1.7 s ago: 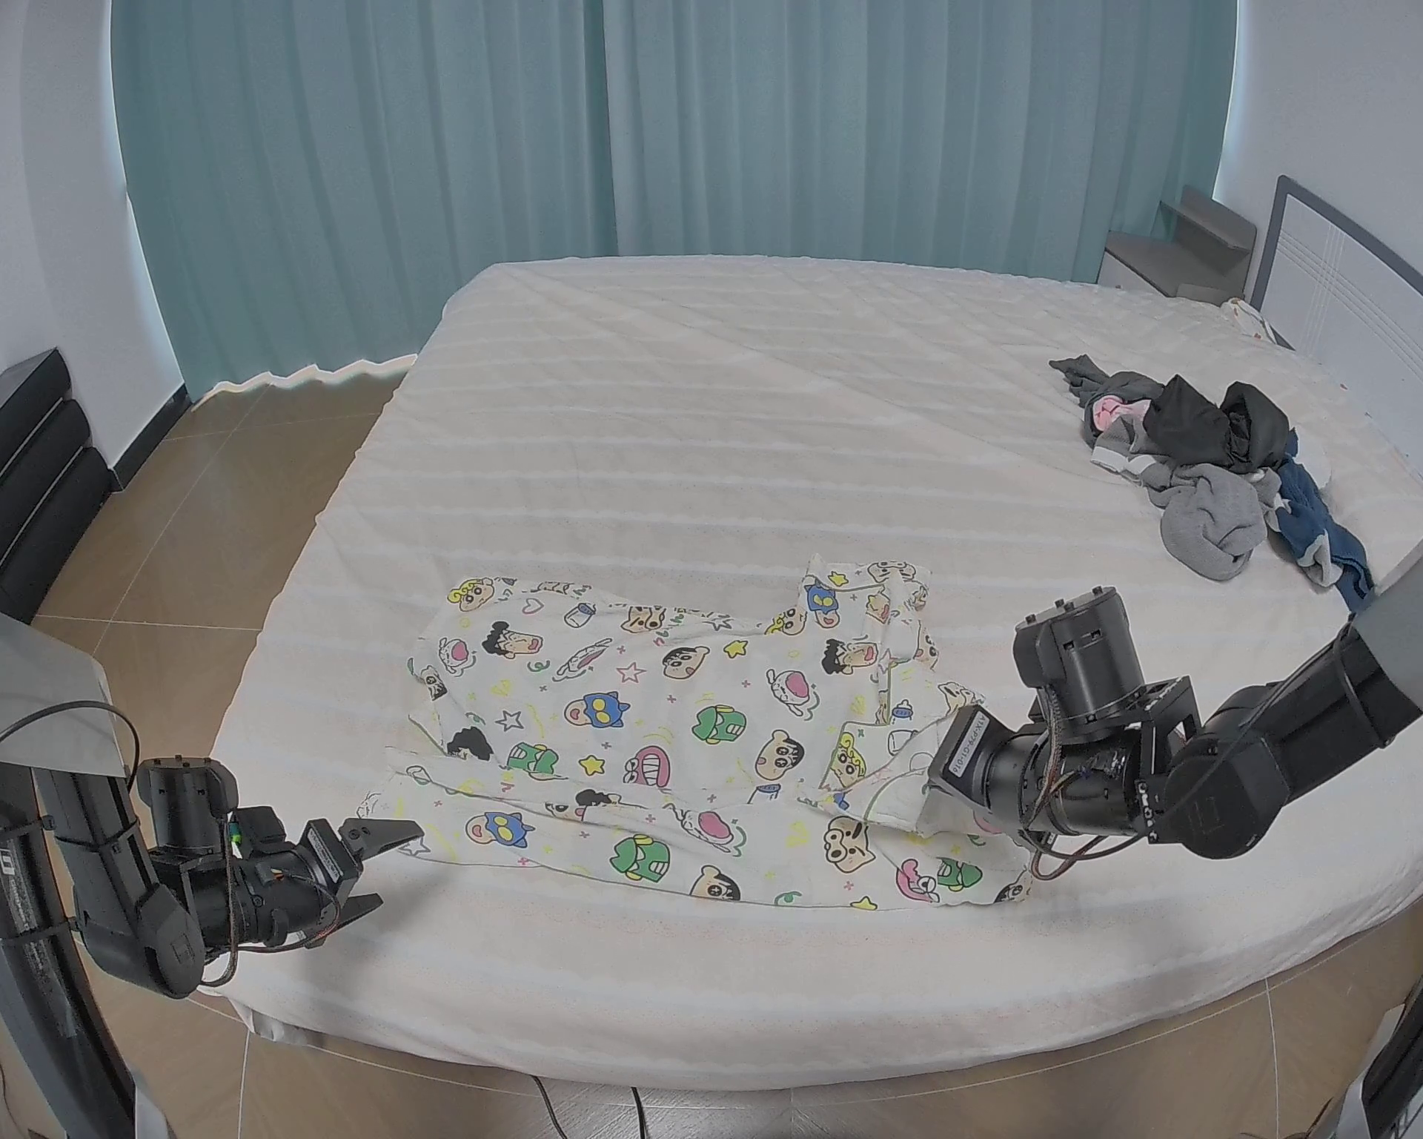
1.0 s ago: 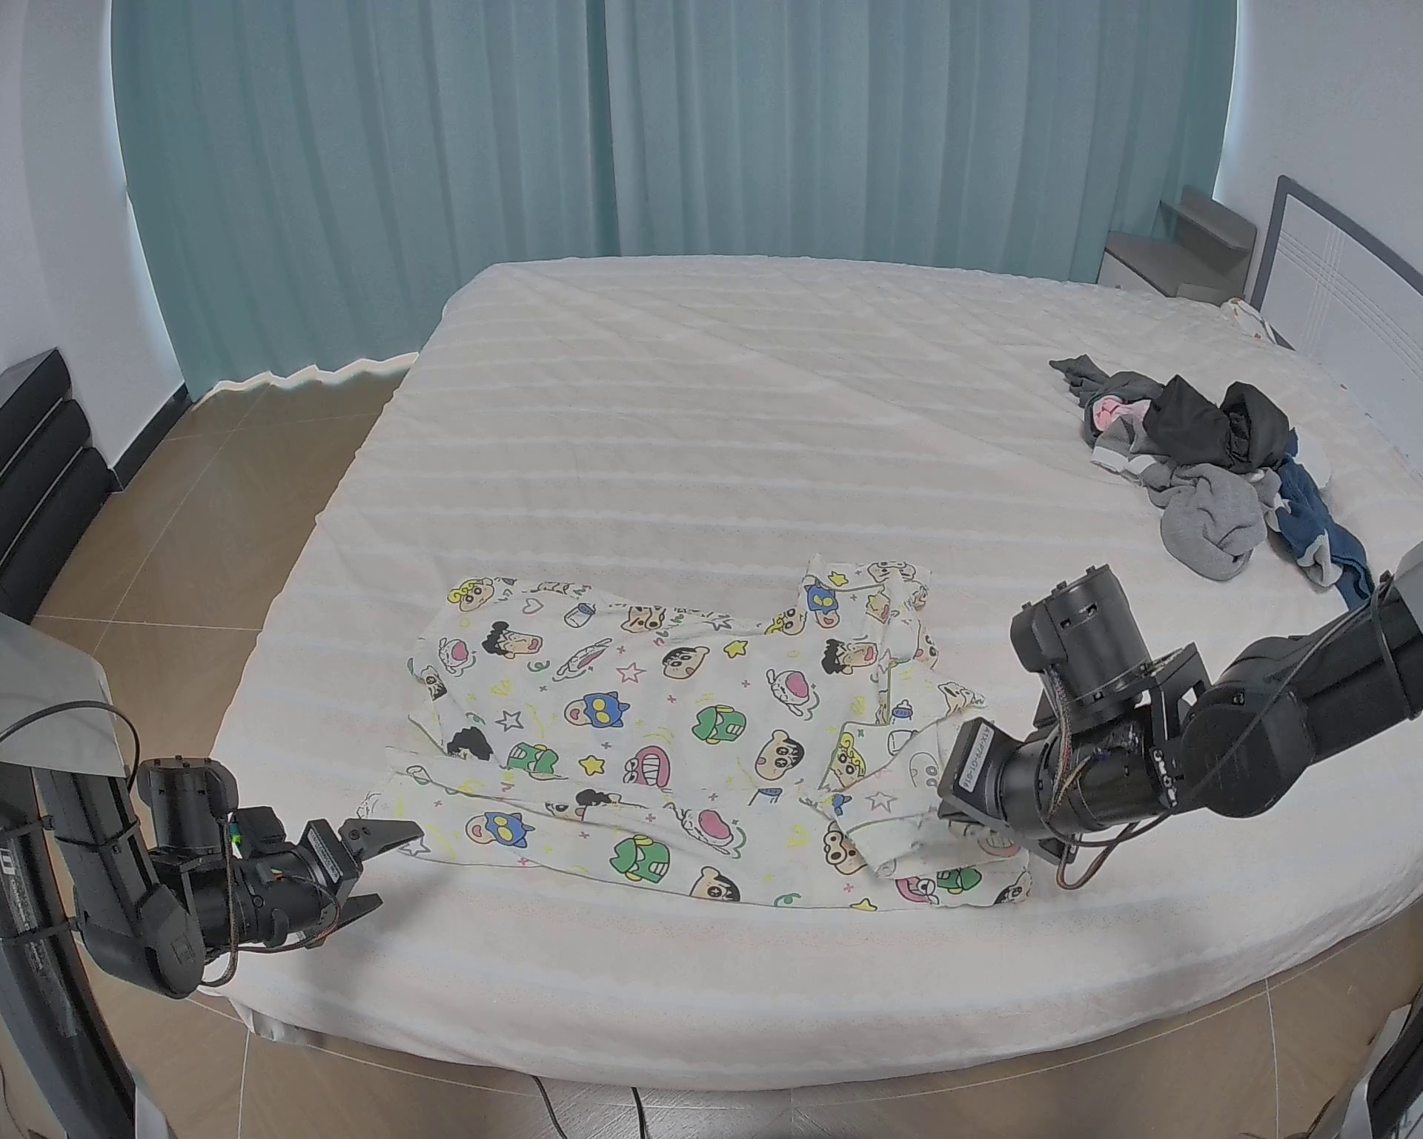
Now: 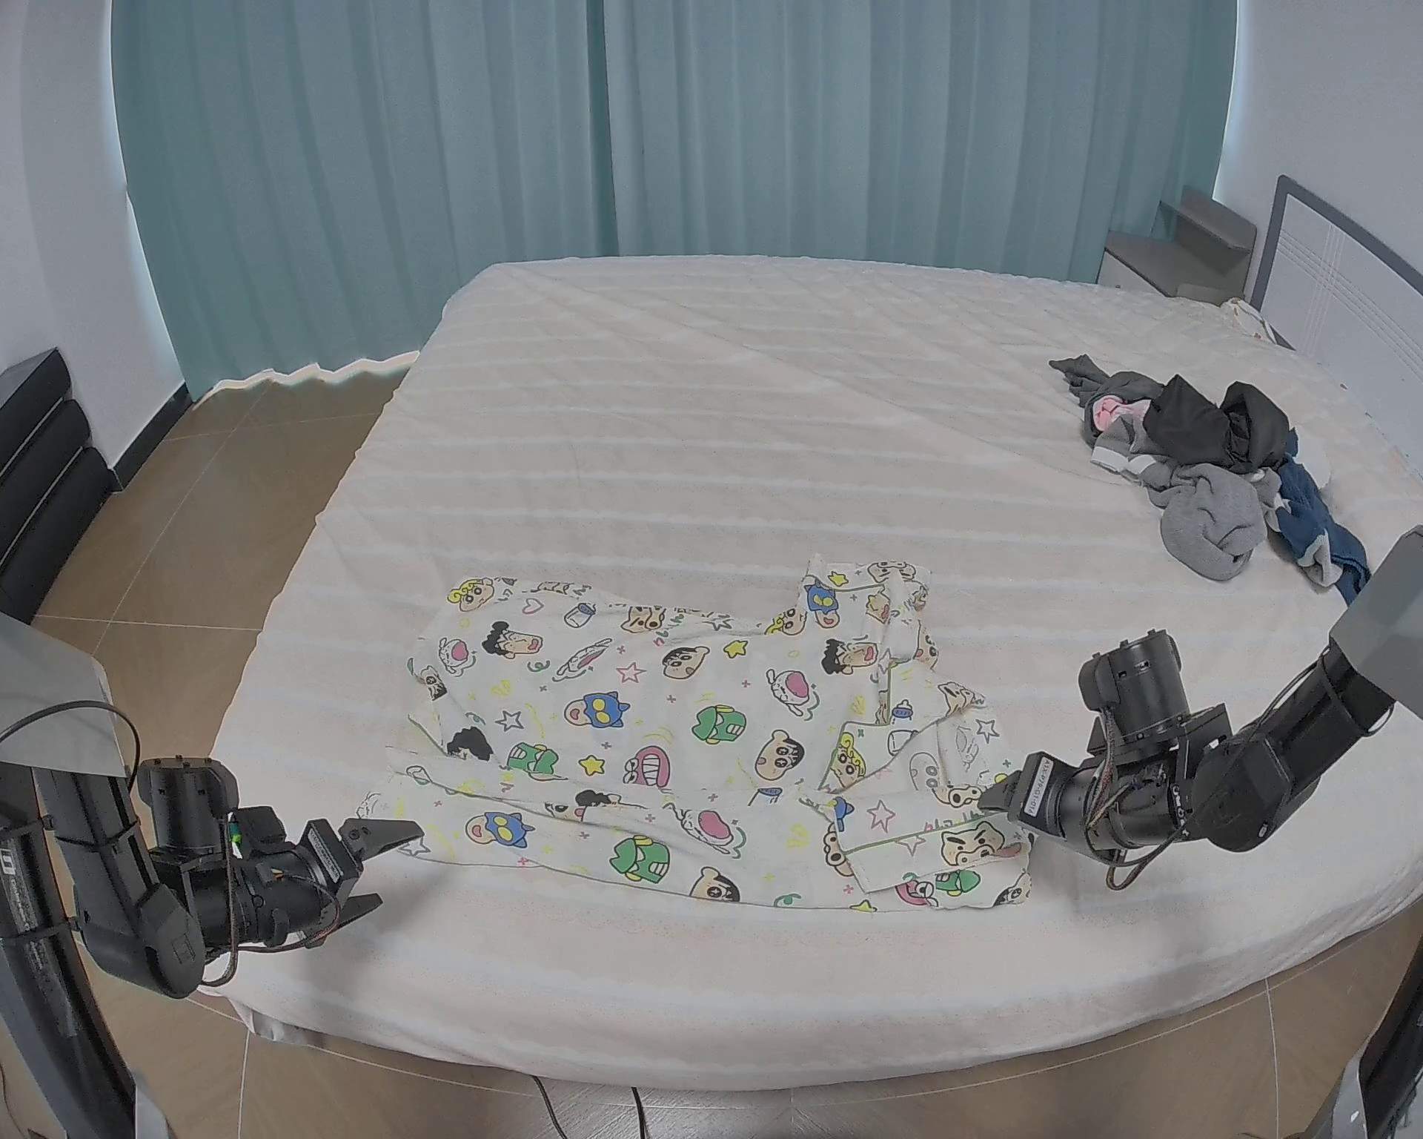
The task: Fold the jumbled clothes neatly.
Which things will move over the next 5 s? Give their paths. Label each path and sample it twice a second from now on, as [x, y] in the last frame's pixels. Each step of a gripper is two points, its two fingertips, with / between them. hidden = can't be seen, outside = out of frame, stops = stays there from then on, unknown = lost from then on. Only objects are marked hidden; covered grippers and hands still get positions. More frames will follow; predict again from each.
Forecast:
robot's right gripper: [982, 788]/[1045, 818] [959, 786]/[1041, 817] [965, 795]/[989, 804] [982, 811]/[987, 813] [970, 787]/[997, 797] [931, 790]/[1017, 819] [915, 798]/[1003, 828] [973, 830]/[977, 831] [998, 854]/[1003, 856] [974, 867]/[982, 869] [965, 845]/[1055, 878]

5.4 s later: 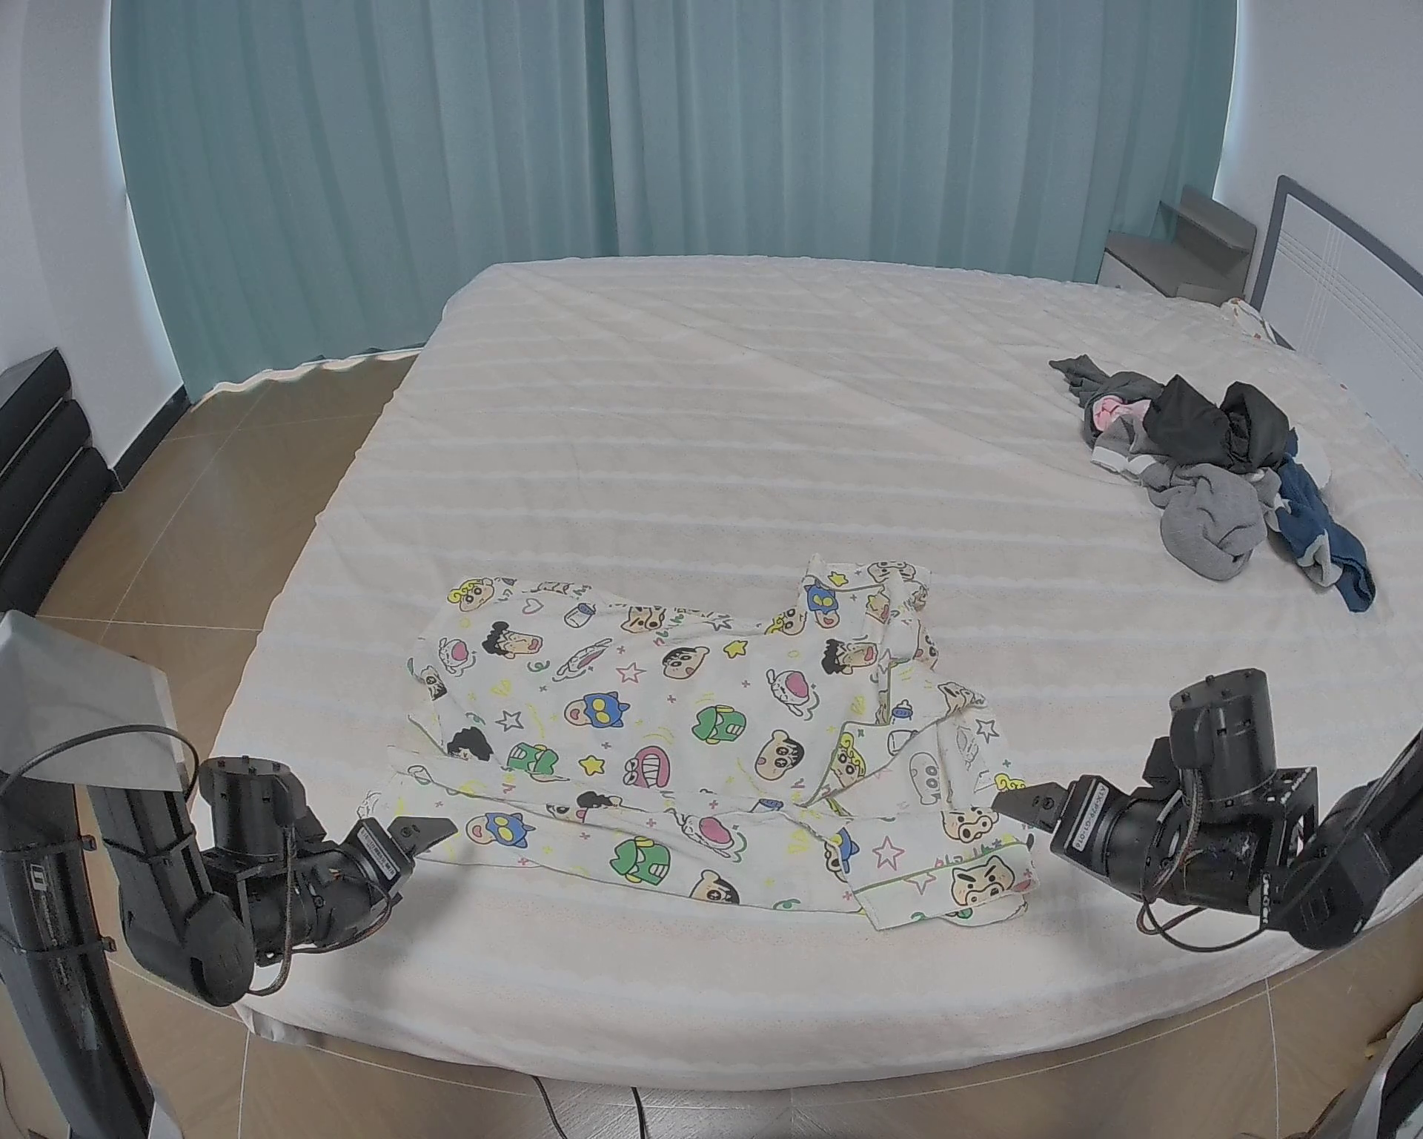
white cartoon-print pajama shirt: [705, 745] [705, 745] [705, 745] [707, 741] [707, 743] [707, 743] [705, 745] [703, 747] [697, 766] [693, 785] [691, 793]
robot's left gripper: [395, 889]/[447, 825] [408, 844]/[459, 776] [415, 831]/[454, 783] [390, 785]/[393, 783] [390, 808]/[392, 806] [390, 811]/[393, 808] [390, 823]/[392, 821] [388, 834]/[390, 831] [382, 876]/[385, 874] [372, 915]/[376, 913] [356, 927]/[394, 911]
robot's right gripper: [998, 788]/[1077, 838] [986, 832]/[1067, 871] [979, 874]/[1062, 909] [938, 882]/[1022, 924] [905, 862]/[990, 906] [905, 873]/[991, 915] [915, 849]/[997, 896] [949, 864]/[955, 867] [966, 869]/[972, 872] [979, 909]/[985, 911] [960, 909]/[989, 920]

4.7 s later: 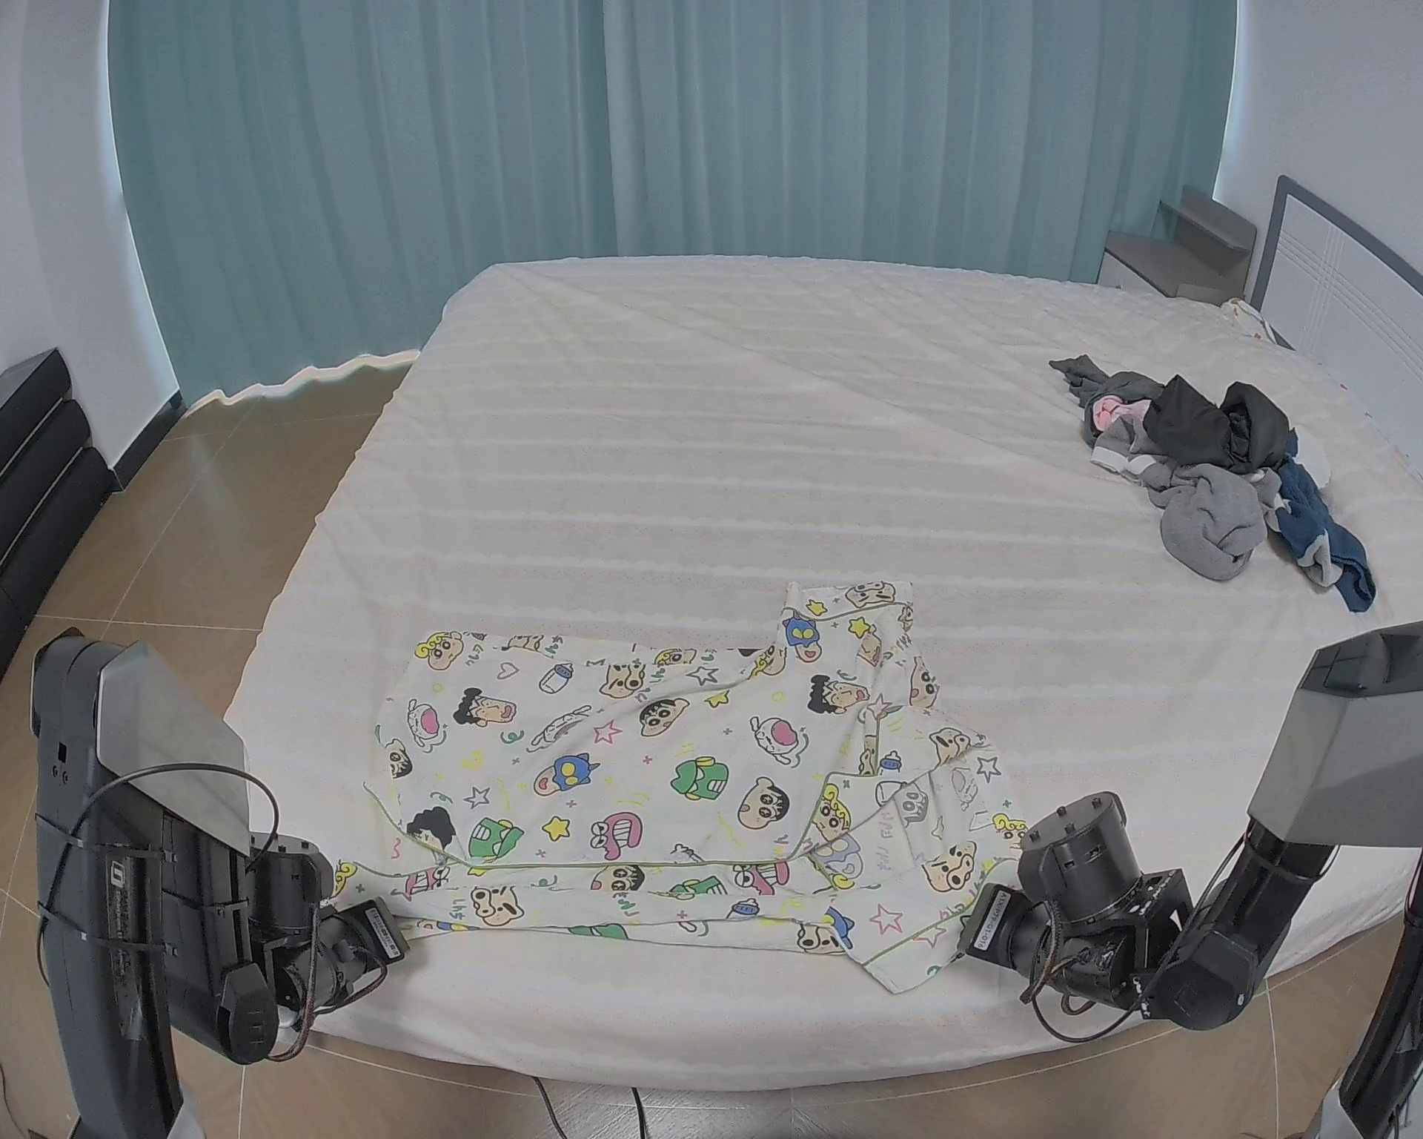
robot's left gripper: [373, 922]/[377, 921] [336, 929]/[412, 898] [291, 893]/[373, 875] [291, 879]/[367, 857] [281, 866]/[360, 855] [285, 886]/[371, 894] [285, 825]/[369, 826] [278, 773]/[361, 767] [293, 772]/[370, 748] [423, 828]/[515, 832] [521, 878]/[620, 899]
robot's right gripper: [977, 909]/[983, 911] [930, 899]/[1013, 929] [940, 872]/[1033, 907] [953, 845]/[1045, 883] [963, 840]/[1054, 879] [971, 838]/[1059, 876] stops

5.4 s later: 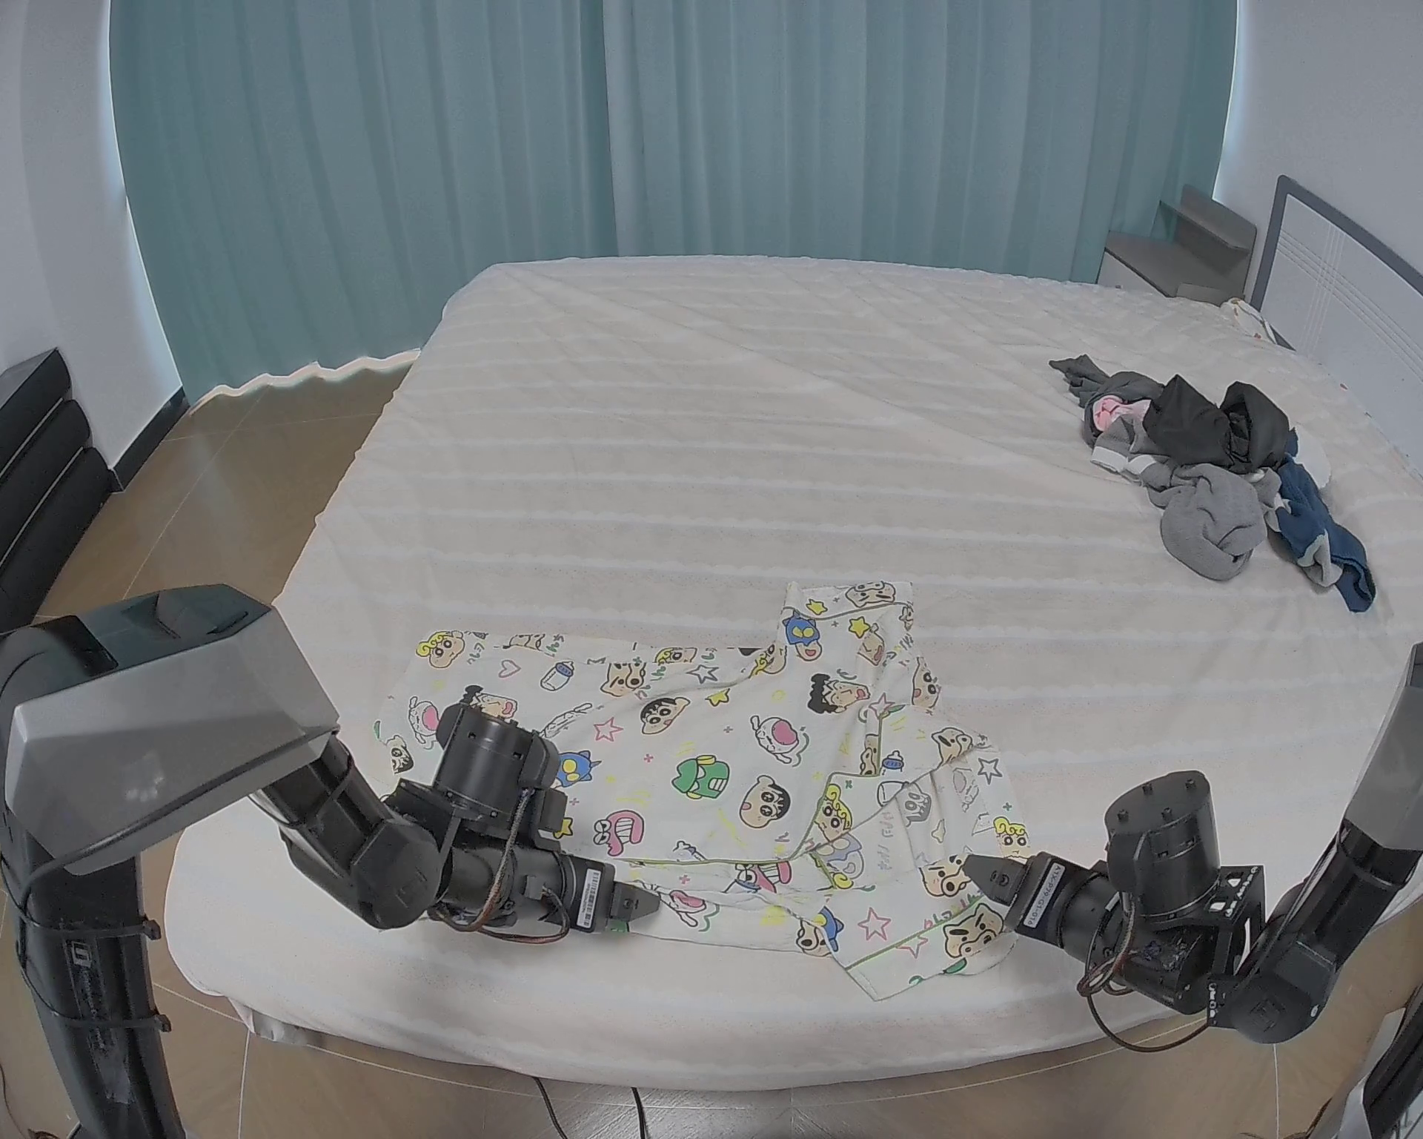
white cartoon-print pajama shirt: [687, 796] [687, 792] [687, 792] [687, 792] [687, 792] [687, 835] [687, 892] [689, 899] stops
robot's left gripper: [550, 873]/[649, 896] [557, 820]/[658, 840] [523, 838]/[626, 857] [364, 861]/[455, 857] [309, 882]/[375, 861] [300, 851]/[363, 820] [300, 858]/[361, 827] [304, 888]/[358, 856] stops
robot's right gripper: [972, 848]/[1061, 885] [969, 845]/[1058, 882] [969, 853]/[1058, 889] [978, 871]/[1065, 909] [1012, 865]/[1094, 905] [1001, 857]/[1086, 894] [985, 823]/[1076, 842] [963, 805]/[1047, 803] [935, 824]/[1013, 820] [975, 831]/[980, 831] [1021, 842]/[1025, 842]

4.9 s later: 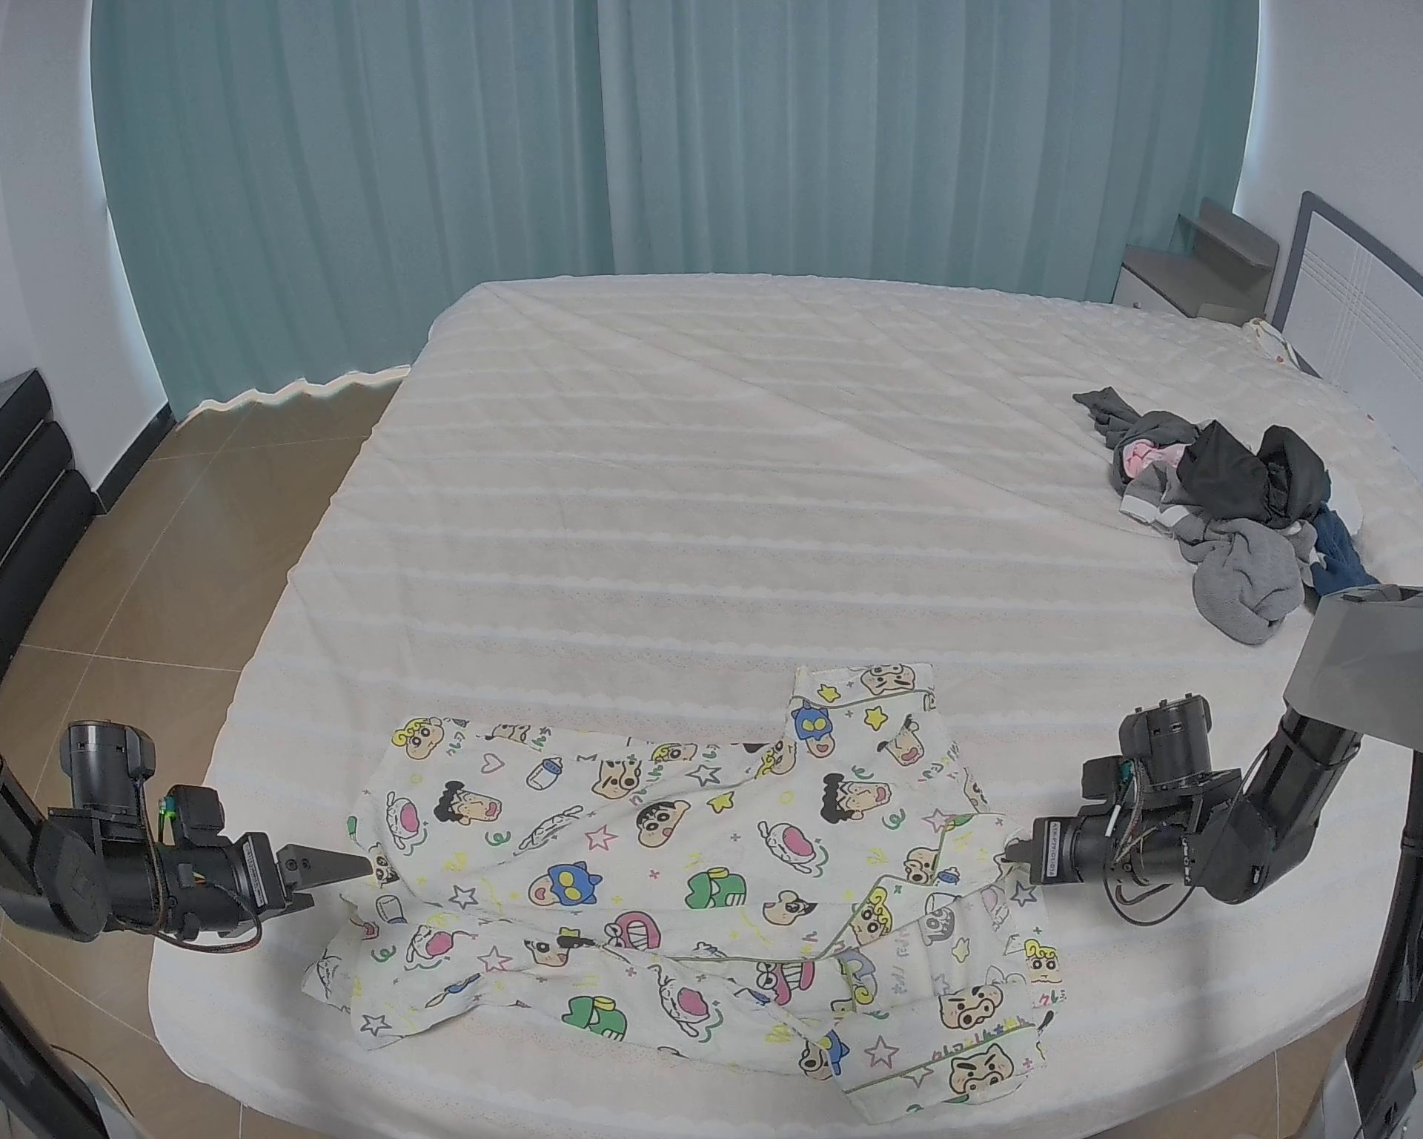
white cartoon-print pajama shirt: [696, 899] [705, 899] [707, 899] [707, 899] [707, 899] [707, 899] [706, 897] [704, 895] [703, 893] [700, 877] [698, 865]
robot's left gripper: [307, 897]/[360, 865] [304, 891]/[358, 859] [281, 826]/[335, 794] [324, 709]/[384, 683] [391, 721]/[458, 712] [415, 736]/[460, 729] [421, 731]/[424, 731] [398, 715]/[401, 715] [396, 717]/[399, 716] [384, 682]/[387, 682] [386, 660]/[389, 659]
robot's right gripper: [1011, 838]/[1015, 838] [1033, 852]/[1038, 852] [1006, 849]/[1082, 848] [972, 830]/[1058, 827] [931, 834]/[1024, 825] [921, 759]/[1012, 763] [906, 695]/[995, 713] [870, 686]/[953, 713] [891, 691]/[900, 695] [898, 629]/[903, 632] [903, 594]/[908, 597]

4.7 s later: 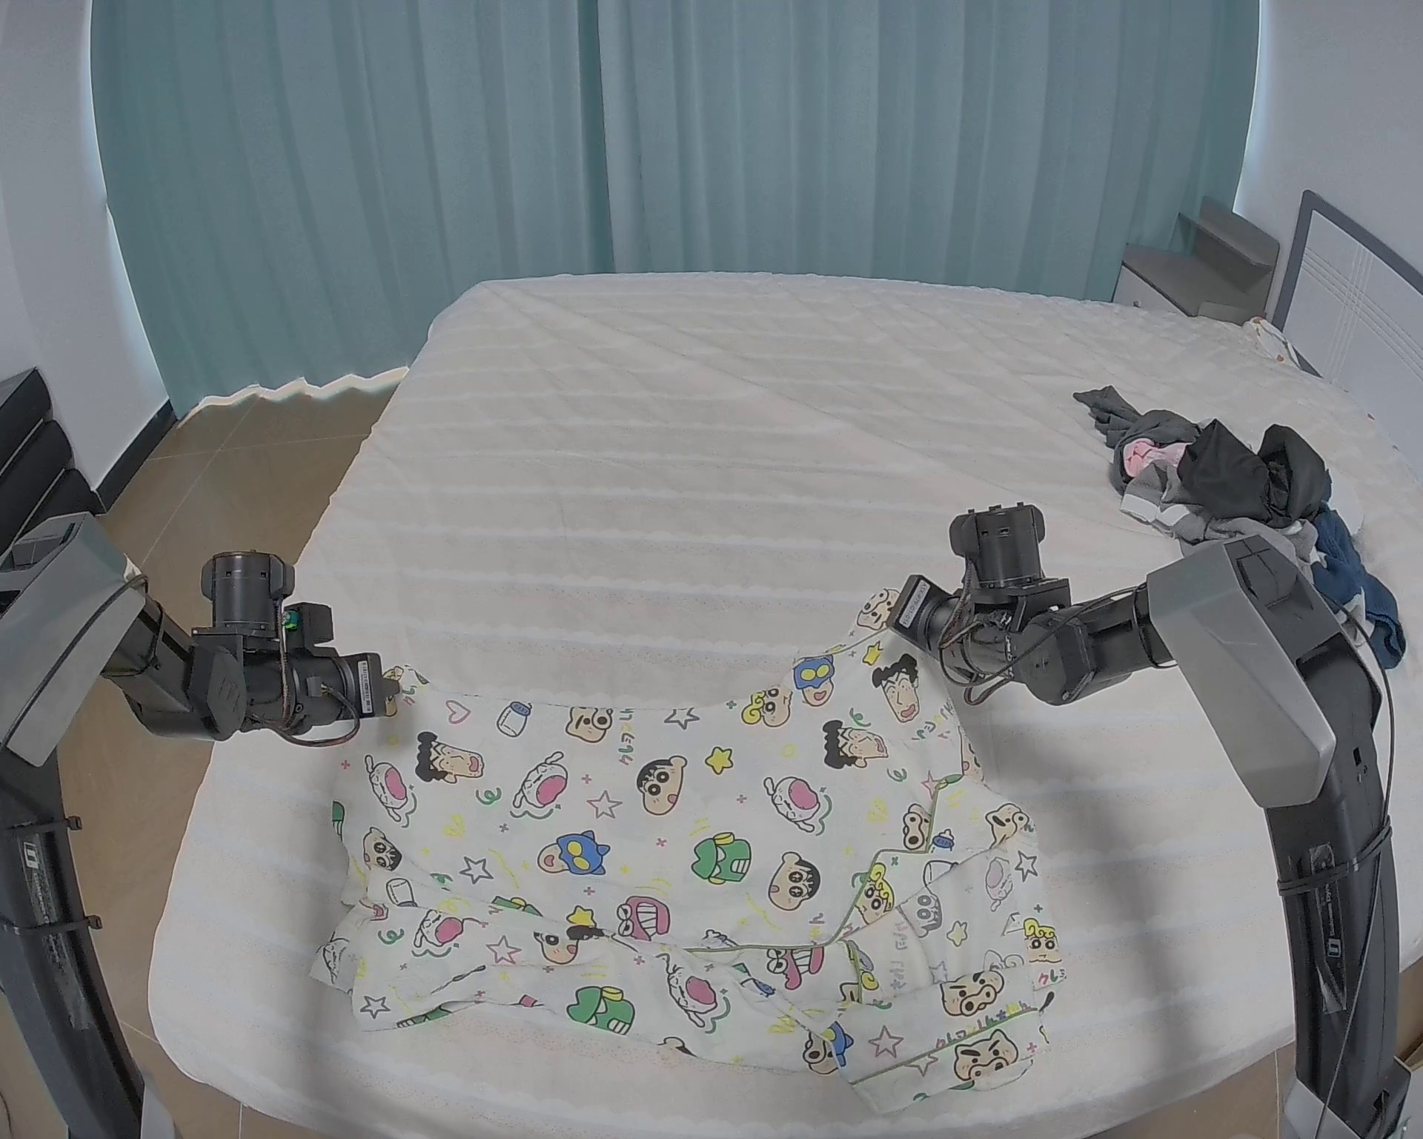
white cartoon-print pajama shirt: [698, 870] [698, 861] [698, 871] [698, 877] [699, 891] [704, 915] [709, 929] stops
robot's left gripper: [385, 684]/[388, 684] [386, 660]/[390, 659] [385, 678]/[388, 677] [378, 703]/[381, 703] [359, 737]/[362, 738] [355, 767]/[358, 769] [352, 806]/[355, 808] [355, 843]/[358, 845] [359, 866]/[365, 869] [315, 854]/[385, 890] [268, 885]/[318, 868]
robot's right gripper: [900, 607]/[904, 610] [911, 592]/[916, 595] [906, 637]/[910, 640] [911, 670]/[915, 673] [937, 696]/[941, 698] [957, 758]/[961, 759] [977, 822]/[981, 822] [987, 887]/[991, 886] [985, 924]/[989, 922] [966, 940]/[1019, 924] [957, 873]/[1037, 850]

